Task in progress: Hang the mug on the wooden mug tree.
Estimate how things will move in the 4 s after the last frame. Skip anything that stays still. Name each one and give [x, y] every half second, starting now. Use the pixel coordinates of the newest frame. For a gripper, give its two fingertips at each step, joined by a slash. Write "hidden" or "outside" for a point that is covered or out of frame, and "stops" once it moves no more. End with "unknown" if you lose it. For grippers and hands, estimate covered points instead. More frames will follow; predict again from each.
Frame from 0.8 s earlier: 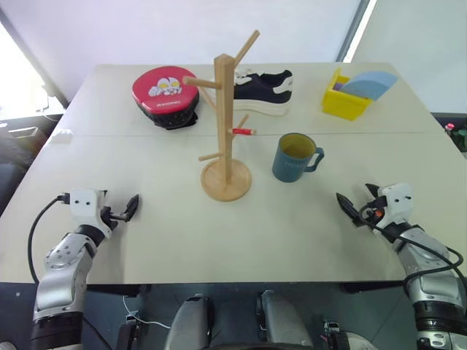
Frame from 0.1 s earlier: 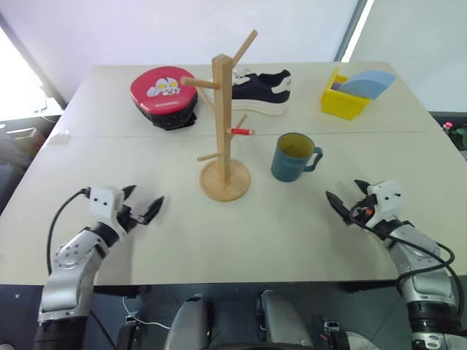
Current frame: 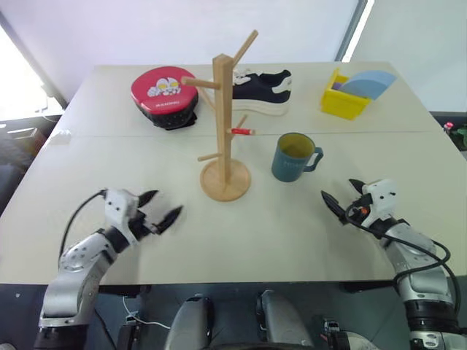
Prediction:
blue mug with yellow interior: [295, 157] [295, 157] [295, 157] [293, 164] [274, 176] [250, 159] [242, 154] [243, 156] [239, 160]
left gripper: [159, 190]/[183, 206] [211, 194]/[231, 221] [232, 193]/[250, 225] [229, 189]/[248, 219] [206, 185]/[226, 212] [187, 176]/[208, 202] [178, 168]/[199, 193] [175, 161]/[197, 185] [163, 163]/[188, 184]
right gripper: [321, 190]/[349, 179] [311, 172]/[340, 162] [305, 162]/[333, 154] [305, 165]/[320, 159] [289, 161]/[294, 158] [264, 137]/[269, 132] [256, 128]/[259, 121] [258, 130]/[261, 119] [273, 139]/[277, 129]

